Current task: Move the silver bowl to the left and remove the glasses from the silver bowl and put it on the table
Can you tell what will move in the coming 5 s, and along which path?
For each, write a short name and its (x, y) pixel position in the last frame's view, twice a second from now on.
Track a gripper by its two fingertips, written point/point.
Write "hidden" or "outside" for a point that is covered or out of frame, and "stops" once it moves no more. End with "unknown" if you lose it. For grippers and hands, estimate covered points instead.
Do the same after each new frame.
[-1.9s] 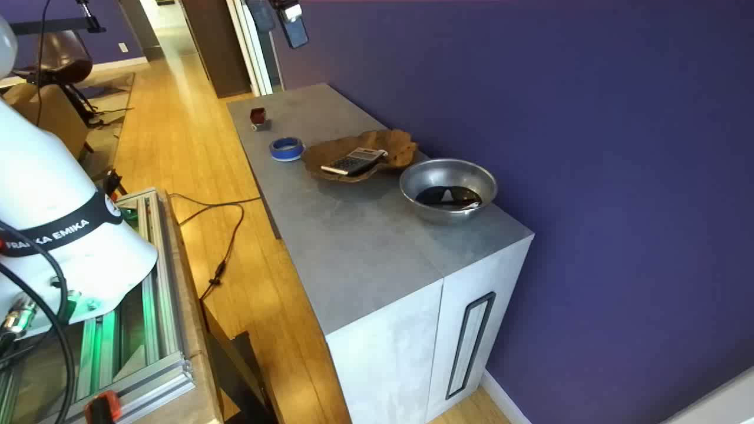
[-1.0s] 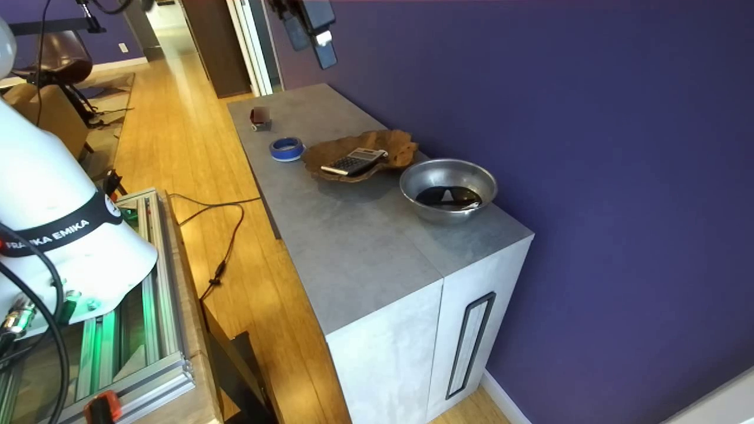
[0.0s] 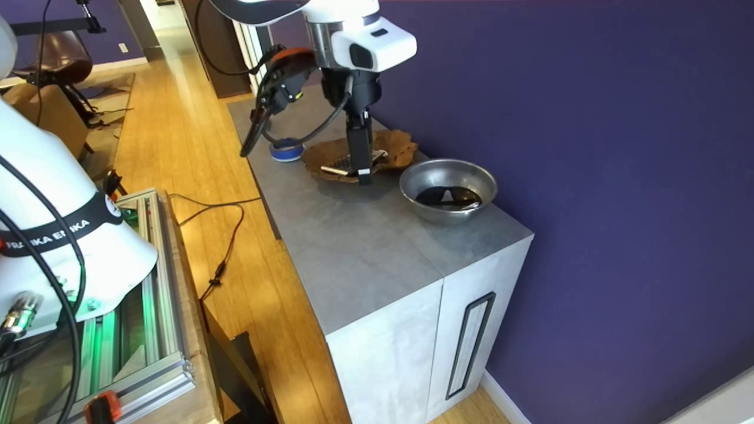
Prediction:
silver bowl: (448, 190) (448, 190) (448, 190) (448, 189) (447, 173) (401, 130) (332, 88) (295, 76) (283, 76) (283, 80) (292, 86)
dark sunglasses: (449, 197) (449, 197) (449, 197) (449, 196) (448, 180) (403, 135) (335, 92) (299, 81) (286, 81) (286, 85) (295, 90)
gripper: (369, 183)/(368, 154) (385, 213)/(399, 182) (409, 224)/(430, 197) (420, 229)/(430, 217) (426, 210)/(427, 208) (413, 160)/(413, 158) (333, 112)/(332, 111) (313, 102)/(312, 101) (291, 89)/(290, 88) (308, 100)/(307, 99) (320, 100)/(319, 99)

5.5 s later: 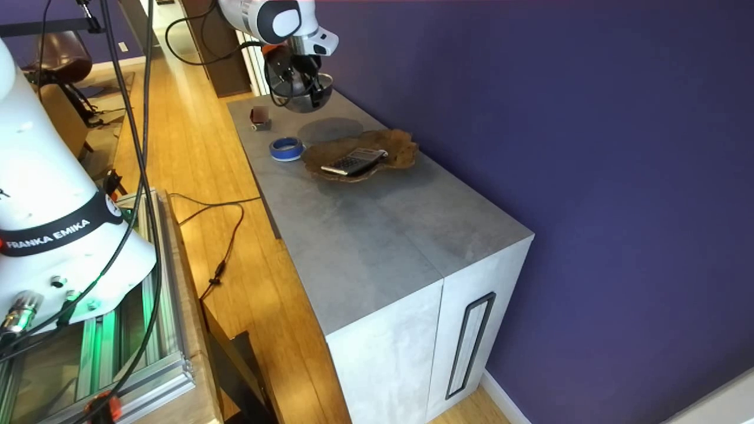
silver bowl: (302, 92) (300, 97) (309, 108) stops
dark sunglasses: (304, 95) (302, 101) (311, 112) (312, 113) (312, 113) (312, 113) (312, 113) (312, 113) (313, 112) (314, 98) (313, 71)
gripper: (316, 106)/(316, 105) (313, 112)/(312, 111) (320, 122)/(319, 121) (333, 112)/(327, 103) (319, 78)/(303, 67) (311, 103)/(293, 94) (312, 115)/(299, 109) (318, 116)/(310, 114) (321, 118)/(320, 117) (323, 108)/(322, 107) (320, 77)/(319, 76)

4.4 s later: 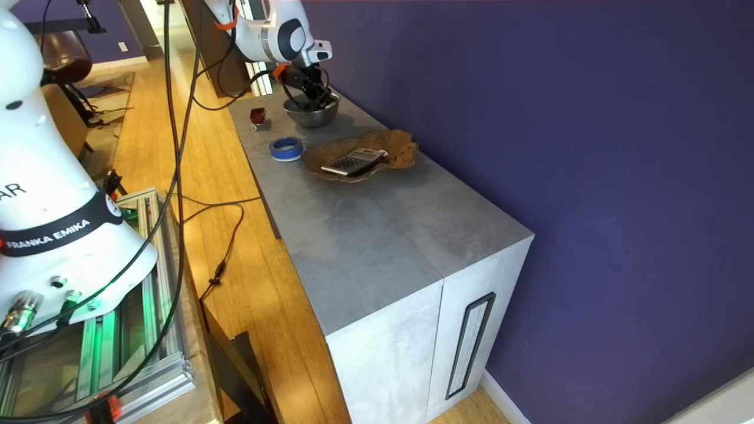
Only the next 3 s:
dark sunglasses: (315, 104) (314, 76) (315, 81) (321, 106) (326, 121) (335, 129) (338, 132)
gripper: (323, 110)/(322, 110) (322, 84)/(321, 84) (323, 84)/(322, 83) (324, 114)/(324, 113) (329, 129)/(328, 128) (337, 131)/(336, 130) (346, 122)/(340, 113)

